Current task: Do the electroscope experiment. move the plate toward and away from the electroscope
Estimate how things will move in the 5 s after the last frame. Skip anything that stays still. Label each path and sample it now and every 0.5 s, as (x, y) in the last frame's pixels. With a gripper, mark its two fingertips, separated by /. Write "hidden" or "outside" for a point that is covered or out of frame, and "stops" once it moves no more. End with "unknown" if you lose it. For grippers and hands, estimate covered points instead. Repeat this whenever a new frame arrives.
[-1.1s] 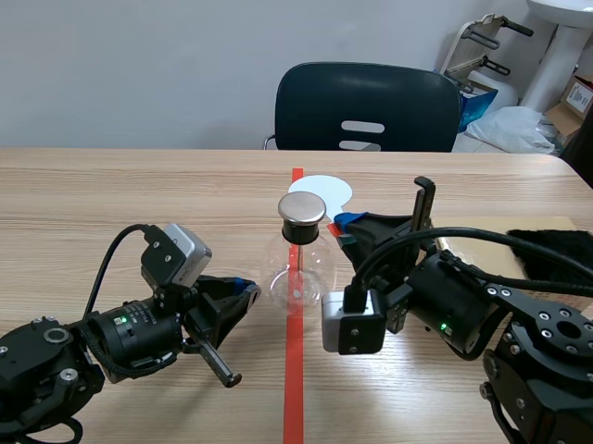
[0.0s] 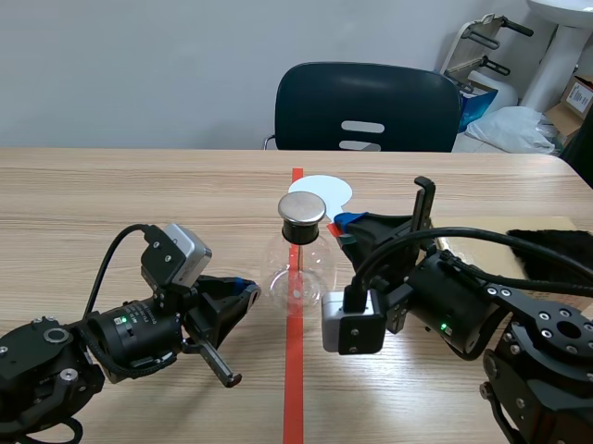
white round plate with red handle: (322, 199) (339, 186) (357, 173) (374, 160) (339, 168) (304, 184) (319, 181) (345, 173) (372, 166) (331, 179) (302, 192)
robot's right gripper: (339, 224)/(339, 222) (350, 218)/(350, 217) (381, 201)/(381, 200) (384, 187)/(384, 185) (357, 197)/(358, 196) (325, 216)/(325, 215) (321, 228)/(321, 227) (357, 204)/(357, 203) (382, 194)/(382, 193) (344, 211)/(344, 210) (323, 226)/(323, 224)

